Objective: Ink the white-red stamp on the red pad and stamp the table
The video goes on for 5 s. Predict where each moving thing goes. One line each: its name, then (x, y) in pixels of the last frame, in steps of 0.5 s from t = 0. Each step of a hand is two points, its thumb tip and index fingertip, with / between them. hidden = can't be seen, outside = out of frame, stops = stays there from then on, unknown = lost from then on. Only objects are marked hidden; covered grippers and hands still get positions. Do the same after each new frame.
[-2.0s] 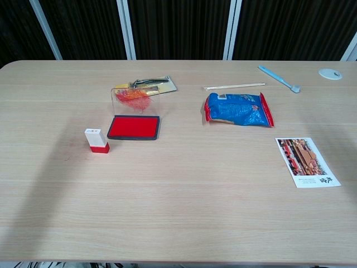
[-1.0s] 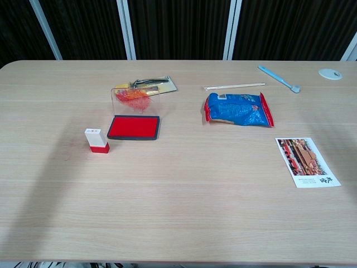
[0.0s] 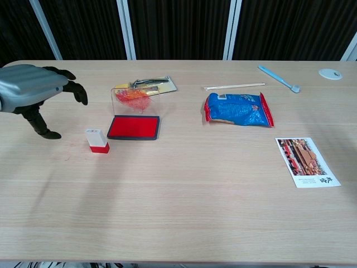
white-red stamp: (98, 141) (98, 141) (98, 141) (98, 141) (98, 141) (97, 141) (102, 119) (117, 111) (124, 112) (126, 118) (127, 120)
left robot hand: (60, 136)/(79, 101) (78, 141)/(89, 115) (89, 142)/(92, 126) (91, 143)/(91, 130) (94, 144)/(93, 132) (95, 142)/(92, 131) (101, 121)/(98, 110) (116, 112)/(113, 101) (123, 113)/(119, 102) (124, 119)/(122, 109) (126, 122)/(123, 112)

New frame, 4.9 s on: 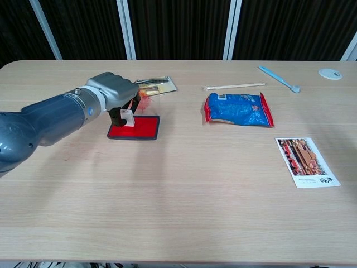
white-red stamp: (127, 120) (128, 120) (128, 120) (128, 120) (129, 118) (119, 110) (95, 128) (95, 139) (94, 141) stops
left robot hand: (126, 122)/(123, 112) (127, 122)/(124, 112) (127, 123)/(124, 112) (127, 123)/(124, 112) (128, 119)/(125, 109) (118, 111)/(116, 100) (94, 130)/(91, 118) (94, 141)/(92, 129) (93, 143)/(90, 131) (92, 144)/(88, 132) (88, 147)/(92, 128)

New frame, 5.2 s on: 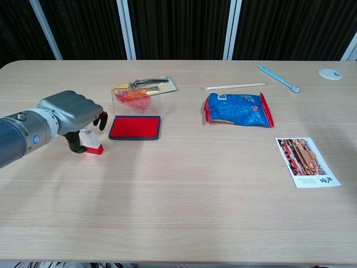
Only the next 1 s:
left robot hand: (86, 149)/(95, 125) (76, 145)/(97, 98) (6, 111)/(25, 36)

